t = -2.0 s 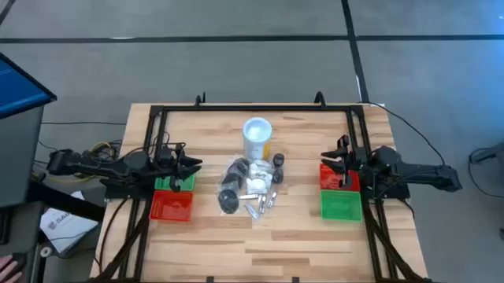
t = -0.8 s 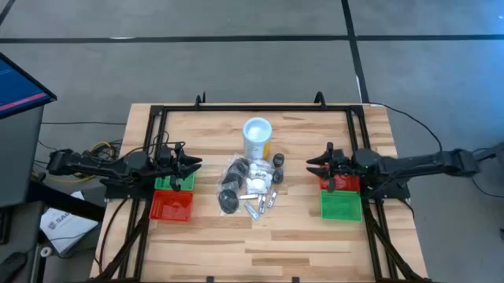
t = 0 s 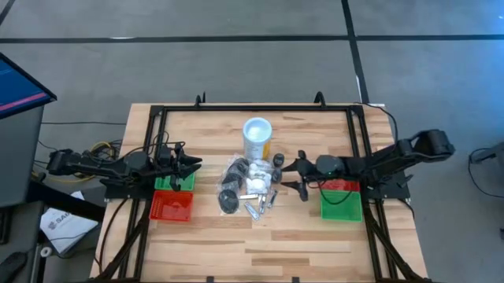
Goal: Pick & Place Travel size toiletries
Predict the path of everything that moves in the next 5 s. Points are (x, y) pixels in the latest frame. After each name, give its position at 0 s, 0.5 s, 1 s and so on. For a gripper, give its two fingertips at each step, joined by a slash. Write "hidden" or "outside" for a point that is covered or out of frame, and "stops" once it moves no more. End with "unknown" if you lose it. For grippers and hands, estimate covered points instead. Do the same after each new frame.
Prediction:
dark roll-on deodorant: (276, 175) (276, 175) (276, 174) (276, 174) (276, 174) (276, 175) (277, 175) (278, 175) (278, 174) (265, 169) (246, 178)
robot's right gripper: (279, 182)/(280, 171) (278, 181)/(279, 169) (278, 177)/(279, 166) (272, 178)/(274, 167) (268, 180)/(270, 170) (268, 178)/(269, 172) (268, 179)/(269, 173) (271, 180)/(271, 174) (271, 176)/(271, 170) (257, 167)/(257, 162) (242, 156)/(242, 156)

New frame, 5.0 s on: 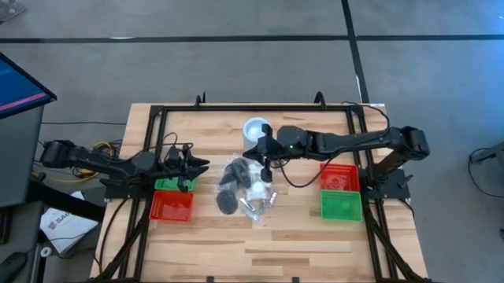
robot's right gripper: (242, 156)/(242, 156) (244, 173)/(244, 171) (256, 176)/(256, 170) (269, 172)/(270, 165) (273, 162)/(276, 152) (274, 156)/(277, 146) (277, 158)/(279, 148) (274, 158)/(277, 148) (273, 161)/(276, 151) (272, 164)/(275, 155) (274, 163)/(276, 156)

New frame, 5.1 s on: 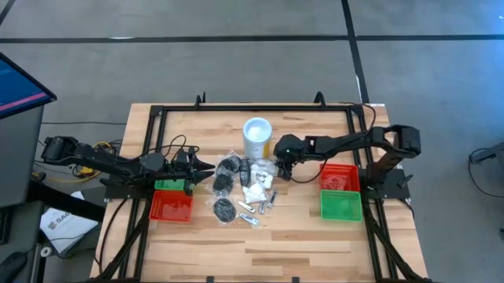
dark roll-on deodorant: (280, 163) (277, 160) (275, 158) (262, 160) (252, 165) (250, 167) (250, 167) (250, 167) (250, 167) (248, 167) (236, 166)
white pads in clear bag: (267, 167) (270, 168) (273, 168) (280, 166) stops
robot's left gripper: (216, 167)/(215, 172) (216, 167)/(215, 172) (215, 167)/(215, 171) (217, 169)/(216, 174) (237, 170)/(238, 179) (244, 166)/(245, 178) (253, 164)/(255, 177) (261, 166)/(262, 178) (261, 167)/(262, 177) (259, 168)/(260, 178) (242, 166)/(244, 175)
robot's right gripper: (275, 163)/(277, 156) (276, 158)/(278, 151) (271, 157)/(273, 149) (256, 162)/(257, 153) (247, 169)/(247, 160) (247, 172)/(247, 163) (247, 172)/(247, 163) (248, 172)/(248, 164) (248, 172)/(248, 164) (248, 173)/(248, 163) (248, 169)/(248, 158)

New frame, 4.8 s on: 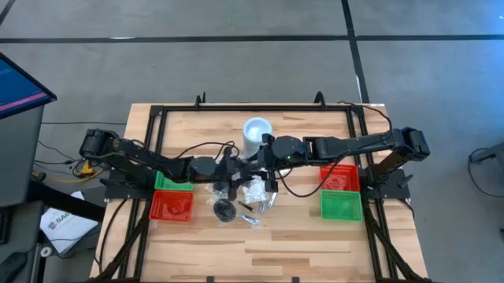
dark roll-on deodorant: (245, 166) (223, 166) (211, 164) (199, 162) (189, 168) (182, 175) (180, 179) stops
robot's left gripper: (252, 167)/(254, 177) (227, 167)/(229, 176) (210, 165)/(213, 172) (195, 165)/(199, 172) (179, 171)/(184, 178) (172, 177)/(176, 185) (173, 179)/(178, 188) (173, 179)/(177, 187) (185, 178)/(189, 185) (205, 162)/(209, 168) (213, 155)/(217, 161)

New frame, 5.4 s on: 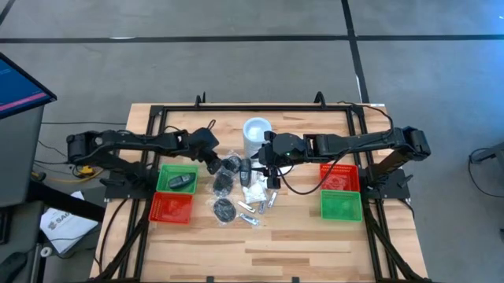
black disc in clear wrapper: (227, 167) (227, 167) (229, 168) (229, 168) (227, 167) (230, 166) (238, 166) (245, 166) (247, 165) (247, 165) (260, 166)
robot's left gripper: (218, 155)/(222, 160) (220, 156)/(224, 161) (222, 160)/(223, 162) (224, 160)/(224, 160) (221, 159)/(221, 159) (223, 163)/(223, 163) (229, 163)/(229, 163) (237, 163)/(237, 163) stops

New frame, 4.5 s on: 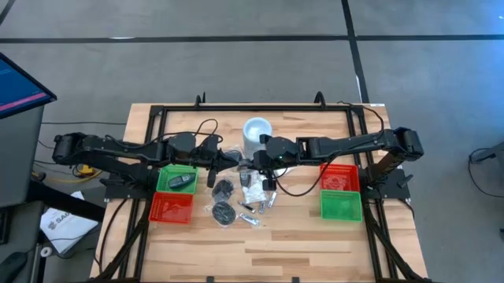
black disc in clear wrapper: (247, 165) (260, 166) (273, 167) (287, 167) (313, 165) (333, 175) hidden hidden hidden hidden hidden
robot's left gripper: (239, 163)/(239, 163) (240, 160)/(240, 162) (239, 165)/(239, 170) (239, 171)/(239, 176) stops
robot's right gripper: (248, 167)/(248, 166) (252, 169)/(252, 168) (273, 167)/(273, 166) (289, 163)/(289, 162) (313, 161)/(314, 161) (338, 165)/(338, 164) (348, 170)/(349, 170) (353, 171)/(354, 171) (352, 172)/(354, 171) (351, 172)/(355, 171) (348, 173)/(356, 172)

